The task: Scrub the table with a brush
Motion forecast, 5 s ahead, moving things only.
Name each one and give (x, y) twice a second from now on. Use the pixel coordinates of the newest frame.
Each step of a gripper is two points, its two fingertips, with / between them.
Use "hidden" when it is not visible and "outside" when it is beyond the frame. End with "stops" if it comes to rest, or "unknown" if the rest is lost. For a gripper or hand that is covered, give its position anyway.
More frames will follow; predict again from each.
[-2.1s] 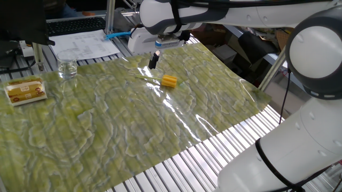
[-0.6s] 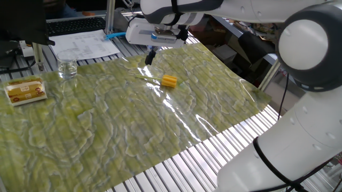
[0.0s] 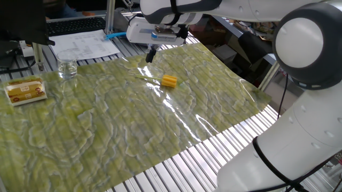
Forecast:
robot gripper: (147, 62)/(150, 62) (147, 62)/(150, 63) (147, 62)/(150, 63) (147, 62)/(150, 62) (147, 63)/(150, 63) (148, 64)/(151, 64) (148, 66)/(152, 66) (149, 68)/(152, 68) (150, 71)/(153, 70) (151, 74)/(154, 73) (152, 75)/(155, 74)

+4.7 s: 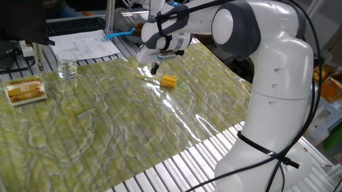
robot gripper: (151, 75)/(154, 74) (152, 75)/(155, 74) (152, 75)/(155, 74) (153, 75)/(156, 74) (153, 75)/(156, 74) (154, 75)/(157, 74) (151, 75)/(159, 74) (148, 76)/(163, 73) (146, 77)/(163, 73) (145, 79)/(161, 74) (143, 81)/(159, 76)

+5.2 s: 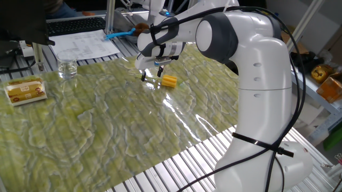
yellow sponge brush with green handle: (160, 81) (160, 81) (160, 81) (160, 81) (160, 81) (158, 84) (156, 80) (155, 79) (154, 80) (150, 83) (146, 85)
robot gripper: (143, 81)/(159, 77) (142, 81)/(158, 77) (142, 81)/(158, 77) (144, 81)/(156, 77) (147, 80)/(153, 78) (149, 79)/(152, 78) (149, 74)/(152, 73) (148, 73)/(151, 72) (147, 73)/(150, 73) (144, 77)/(147, 76) (140, 80)/(142, 79)

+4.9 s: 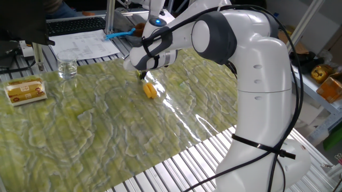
yellow sponge brush with green handle: (147, 85) (142, 87) (137, 89) (133, 87) (130, 87) (130, 88) (131, 88) (132, 88) (134, 87) (141, 86) (149, 85)
robot gripper: (141, 79)/(143, 79) (136, 82)/(139, 82) (133, 82)/(136, 82) (130, 80)/(133, 81) (128, 79)/(131, 81) (127, 81)/(130, 82) (129, 82)/(131, 82) (129, 82)/(131, 82) (130, 81)/(133, 81) (136, 79)/(139, 80) (144, 78)/(146, 78)

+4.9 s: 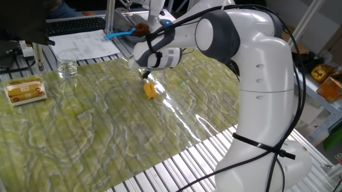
yellow sponge brush with green handle: (148, 85) (152, 83) (155, 83) (155, 83) (155, 83) (156, 83) (152, 84) (145, 86) (138, 90) (130, 91) (126, 91)
robot gripper: (143, 78)/(145, 78) (147, 77)/(150, 78) (150, 76)/(152, 76) (151, 76)/(153, 76) (151, 76)/(153, 76) (151, 76)/(153, 76) (146, 76)/(149, 77) (141, 79)/(143, 80) (134, 82)/(137, 83) (127, 84)/(130, 85) (123, 85)/(126, 85)

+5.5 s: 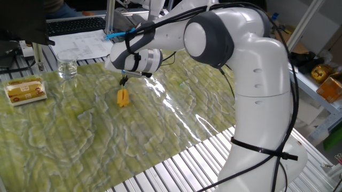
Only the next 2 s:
yellow sponge brush with green handle: (123, 91) (125, 89) (132, 87) (146, 83) (149, 83)
robot gripper: (120, 85)/(123, 85) (122, 83)/(125, 84) (128, 80)/(131, 81) (140, 76)/(143, 77) (144, 76)/(146, 76)

